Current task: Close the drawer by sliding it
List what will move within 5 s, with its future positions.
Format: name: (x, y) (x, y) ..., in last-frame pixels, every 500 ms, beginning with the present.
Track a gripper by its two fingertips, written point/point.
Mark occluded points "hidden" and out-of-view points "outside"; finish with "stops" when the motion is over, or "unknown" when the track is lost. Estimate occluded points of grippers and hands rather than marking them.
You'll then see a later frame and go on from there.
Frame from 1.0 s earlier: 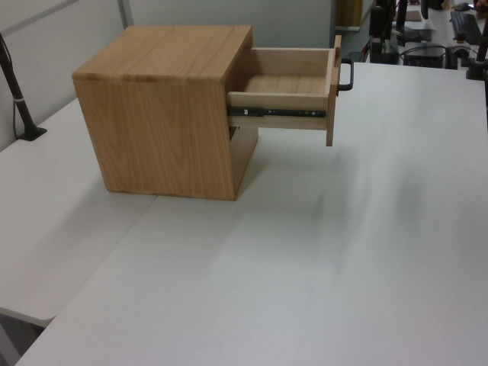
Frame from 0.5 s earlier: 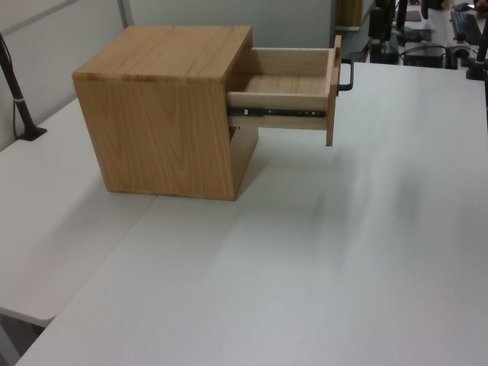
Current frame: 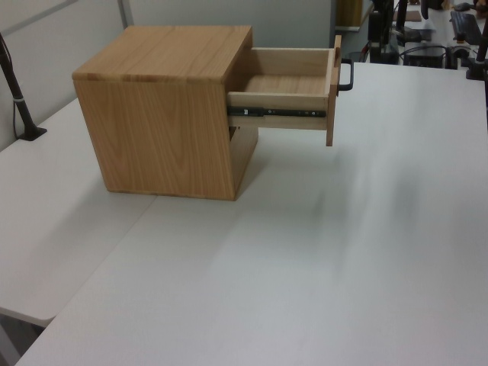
wooden drawer with black handle: (287, 88) (287, 88) (287, 88) (283, 89) (256, 88) (223, 86) (197, 85) (191, 85) stops
gripper: (384, 44)/(376, 56) (379, 56)/(379, 56) (378, 61)/(378, 61) (361, 85)/(361, 85) (325, 87)/(325, 87) (290, 85)/(290, 85) (264, 87)/(264, 87) (257, 84)/(257, 84) (296, 68)/(296, 68) (345, 56)/(341, 60) (370, 39)/(356, 51)

